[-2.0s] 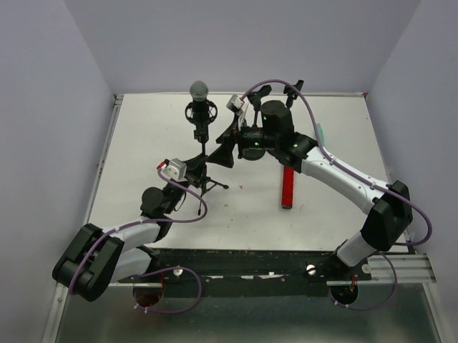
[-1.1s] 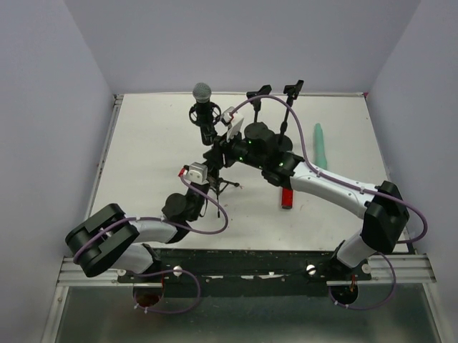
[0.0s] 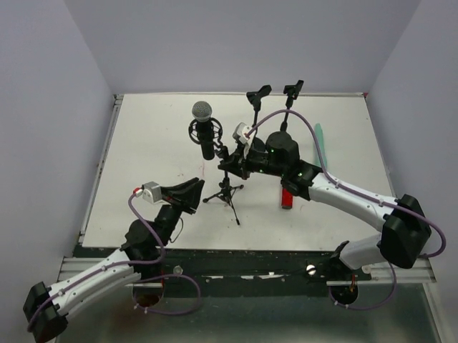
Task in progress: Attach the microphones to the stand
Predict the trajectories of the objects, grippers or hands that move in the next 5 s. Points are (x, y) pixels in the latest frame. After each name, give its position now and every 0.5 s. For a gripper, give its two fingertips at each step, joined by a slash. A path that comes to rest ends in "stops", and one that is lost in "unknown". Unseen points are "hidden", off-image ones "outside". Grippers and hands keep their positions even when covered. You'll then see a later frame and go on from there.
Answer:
black microphone on tripod stand: (215, 153) (218, 155) (222, 154) (225, 152) (229, 148) (232, 146) (232, 145) (232, 145) (232, 145) (230, 140) (171, 117)
robot's left gripper: (199, 178)/(204, 180) (212, 213)/(212, 213) (216, 194)/(216, 194) (220, 183)/(220, 183) (229, 176)/(229, 176) (210, 164)/(215, 161) (208, 168)/(216, 169) (225, 164)/(237, 177) (241, 147)/(251, 160) (248, 147)/(248, 147) (190, 116)/(190, 116)
robot's right gripper: (220, 163)/(220, 162) (224, 165)/(224, 165) (226, 168)/(227, 167) (228, 165)/(229, 164) (232, 160)/(232, 160) (234, 162)/(236, 158) (238, 184)/(246, 163) (265, 178)/(270, 155) (270, 180)/(274, 156) stops

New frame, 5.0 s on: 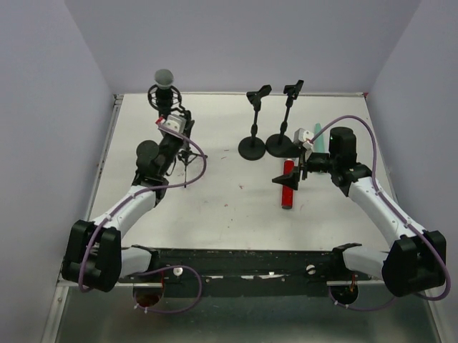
black microphone on tripod stand: (174, 119) (146, 107) (145, 110) (143, 116) stops
robot's left gripper: (193, 119)/(193, 119) (161, 102)/(161, 102) (161, 106)/(161, 106) (157, 112)/(164, 114) (147, 115)/(167, 120) (138, 135)/(164, 137) (138, 156)/(164, 157) (160, 173)/(180, 175) (191, 189)/(208, 190) (220, 166)/(236, 174) (241, 112)/(253, 125)
robot's right gripper: (273, 179)/(277, 155) (275, 178)/(279, 155) (275, 178)/(280, 155) (276, 178)/(280, 154) (277, 178)/(281, 154) (279, 178)/(284, 154) (283, 187)/(287, 163) (287, 191)/(293, 171) (294, 183)/(304, 165) (296, 178)/(308, 163) (296, 177)/(307, 163)

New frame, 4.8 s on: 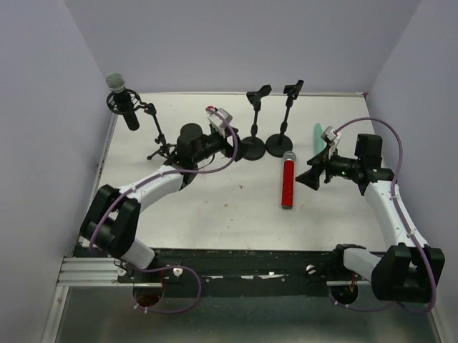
black round-base microphone stand: (255, 127) (255, 127) (255, 127) (253, 129) (243, 146) (233, 176) (231, 189) stops
robot's left gripper: (238, 130)/(252, 143) (248, 107)/(257, 118) (257, 103)/(261, 108) (259, 106)/(260, 107) (245, 119)/(246, 121) (234, 167)/(236, 170) (233, 166)/(234, 169) (209, 167)/(225, 181) (186, 184)/(201, 189) (186, 194)/(200, 195) (196, 197)/(208, 203)
robot's right gripper: (296, 177)/(307, 163) (296, 178)/(306, 163) (296, 178)/(306, 163) (296, 178)/(306, 163) (296, 178)/(306, 163) (294, 179)/(304, 165) (293, 179)/(302, 168) (296, 168)/(312, 171) (280, 186)/(296, 189) (278, 188)/(288, 189) (283, 181)/(291, 181)

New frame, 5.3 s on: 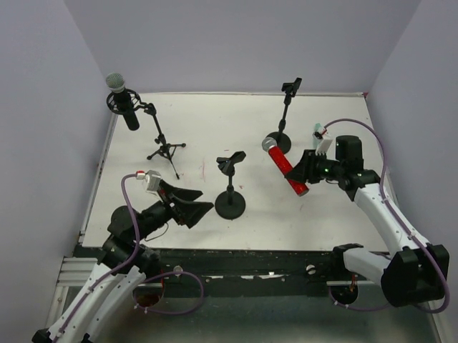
red glitter microphone: (285, 166) (284, 153) (282, 139) (281, 138) (281, 139) (282, 133) (281, 132) (277, 136) (266, 140) (260, 144) (256, 140)
robot's left gripper: (203, 193)/(213, 203) (217, 182)/(220, 196) (262, 136)/(273, 142) (287, 130)/(291, 131) (278, 129)/(284, 133) (289, 125)/(296, 130) (288, 126)/(296, 132) (215, 154)/(231, 181) (210, 157)/(224, 182) (223, 155)/(234, 178) (226, 160)/(233, 175)
robot's right gripper: (286, 175)/(293, 174) (288, 155)/(293, 151) (290, 146)/(291, 141) (292, 158)/(291, 152) (291, 174)/(288, 155) (286, 178)/(282, 163) (284, 175)/(281, 166) (281, 175)/(278, 165) (270, 169)/(266, 158) (267, 169)/(262, 158) (263, 166)/(259, 155)

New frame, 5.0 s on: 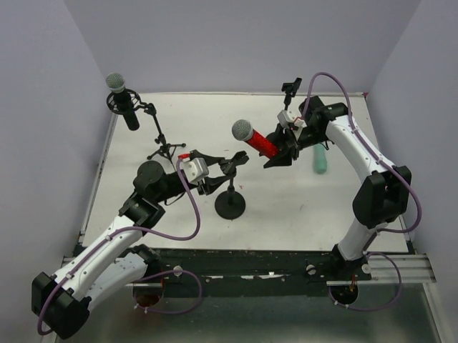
black round-base microphone stand: (230, 189) (230, 189) (247, 196) (265, 207) (278, 217) (278, 216) (278, 216) (278, 216) (274, 215) (250, 206) (267, 194)
red glitter microphone: (256, 139) (247, 145) (252, 141) (250, 135) (244, 130) (259, 127) (281, 121) (288, 118) (291, 117) (295, 117) (299, 116)
robot's left gripper: (226, 160)/(233, 175) (224, 158)/(234, 178) (229, 171)/(229, 171) (226, 167)/(230, 175) (238, 187)/(243, 208) (280, 200)/(278, 222) (299, 211)/(297, 229) (297, 216)/(295, 228) (292, 223)/(292, 223) (261, 210)/(261, 210) (289, 183)/(289, 183)
robot's right gripper: (263, 166)/(258, 156) (256, 172)/(251, 162) (256, 172)/(251, 162) (250, 173)/(245, 163) (249, 165)/(245, 156) (260, 168)/(258, 159) (279, 158)/(279, 149) (282, 156)/(283, 147) (285, 155)/(285, 146) (288, 155)/(289, 146) (292, 153)/(293, 144)

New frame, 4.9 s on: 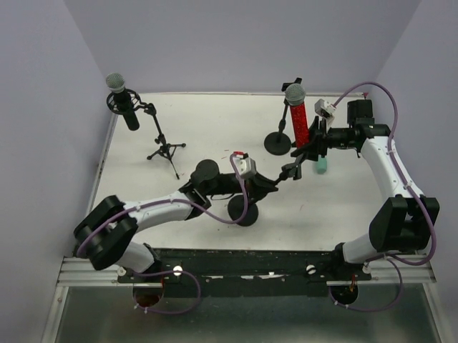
black round-base microphone stand: (266, 191) (270, 202) (256, 209) (255, 209) (255, 209) (254, 208) (252, 207) (257, 191) (258, 201) (257, 205) (257, 205)
red glitter microphone: (299, 116) (301, 116) (301, 117) (301, 120) (301, 121) (300, 122) (300, 123) stops
robot's left gripper: (278, 187)/(278, 187) (283, 196)/(283, 196) (265, 201)/(266, 207) (245, 185)/(253, 204) (238, 199)/(257, 215) (244, 188)/(264, 199) (259, 193)/(261, 195) (269, 182)/(269, 184) (275, 195)/(275, 197) (258, 191)/(260, 213) (227, 182)/(239, 205)
robot's right gripper: (291, 153)/(292, 145) (292, 154)/(293, 145) (292, 155)/(293, 146) (293, 157)/(293, 148) (293, 158)/(293, 149) (292, 159)/(292, 150) (292, 160)/(292, 151) stops

